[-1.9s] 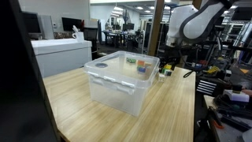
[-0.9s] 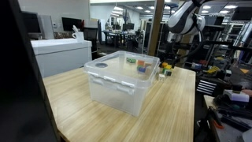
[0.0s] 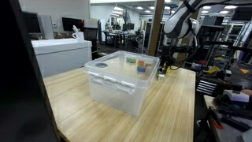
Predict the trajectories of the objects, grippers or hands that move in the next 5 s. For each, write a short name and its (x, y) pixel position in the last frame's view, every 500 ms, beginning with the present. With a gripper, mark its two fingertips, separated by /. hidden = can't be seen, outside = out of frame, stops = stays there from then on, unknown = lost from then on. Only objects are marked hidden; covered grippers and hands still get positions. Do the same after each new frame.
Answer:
green and white toy block: (162, 71) (146, 39) hidden hidden hidden hidden hidden hidden hidden hidden hidden
wooden cube: (150, 71) (150, 71) (150, 71) (150, 71) (150, 71) (150, 71) (150, 71) (148, 64) (140, 39) (120, 77) (111, 95)
robot gripper: (159, 72)/(165, 73) (144, 39)/(149, 43) (141, 51)/(146, 54) (138, 63)/(145, 64) (143, 40)/(153, 44) (154, 63)/(165, 65) (147, 69)/(156, 69) (144, 60)/(151, 61) (137, 29)/(147, 29) (134, 39)/(144, 41) (141, 44)/(152, 47)

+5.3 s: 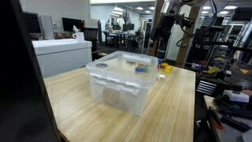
white toy block: (161, 78) (161, 78) (161, 78) (161, 78) (161, 78) (161, 77) (162, 70) (152, 50) hidden hidden hidden
robot gripper: (151, 46)/(161, 47) (160, 70)/(169, 69) (157, 76)/(165, 72) (158, 71)/(164, 68) (160, 74)/(169, 73) (155, 76)/(165, 74) (157, 69)/(165, 67) (146, 50)/(154, 48) (136, 41)/(146, 42) (144, 50)/(155, 53) (162, 66)/(170, 67)

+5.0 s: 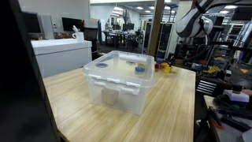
yellow toy block: (168, 69) (167, 69) (164, 69) (160, 69) (156, 69) (158, 68) (160, 68) (151, 55) (140, 56) (132, 78) (125, 96)
robot gripper: (162, 66)/(170, 67) (161, 67)/(170, 69) (157, 60)/(167, 63) (153, 57)/(164, 60) (154, 65)/(164, 67) (154, 67)/(163, 69) (155, 68)/(162, 69) (148, 53)/(153, 55) (142, 42)/(149, 44) (144, 40)/(153, 43) (147, 41)/(159, 45)

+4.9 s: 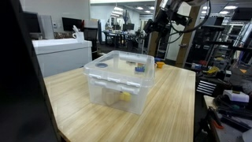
robot gripper: (145, 38)/(157, 43) (152, 54)/(163, 57) (147, 61)/(159, 62) (144, 64)/(155, 65) (145, 67)/(152, 68) (142, 56)/(148, 58) (137, 37)/(143, 39) (134, 41)/(143, 44) (131, 45)/(143, 49) (146, 47)/(158, 51) (150, 58)/(161, 61)

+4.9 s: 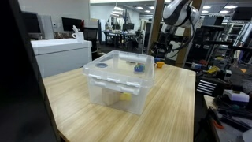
yellow and white toy block: hidden hidden hidden (147, 61) (139, 49) (127, 51) (122, 75) hidden hidden hidden hidden
robot gripper: (152, 56)/(163, 60) (146, 61)/(157, 64) (145, 65)/(154, 67) (144, 63)/(151, 65) (135, 47)/(142, 50) (124, 41)/(132, 44) (127, 50)/(136, 51) (139, 48)/(150, 51) (147, 60)/(159, 62) (144, 64)/(154, 65) (141, 68)/(149, 69)

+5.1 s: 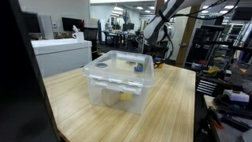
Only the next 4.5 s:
green and blue toy block: (143, 67) (143, 67) (143, 67) (143, 67) (143, 67) (143, 67) (144, 67) (141, 62) (133, 53) (127, 46)
robot gripper: (141, 68)/(149, 69) (140, 51)/(146, 53) (137, 43)/(144, 45) (143, 58)/(154, 60) (142, 66)/(153, 68) (141, 67)/(150, 69) (142, 68)/(150, 69) (138, 61)/(146, 63) (127, 48)/(136, 51) (120, 39)/(130, 43)

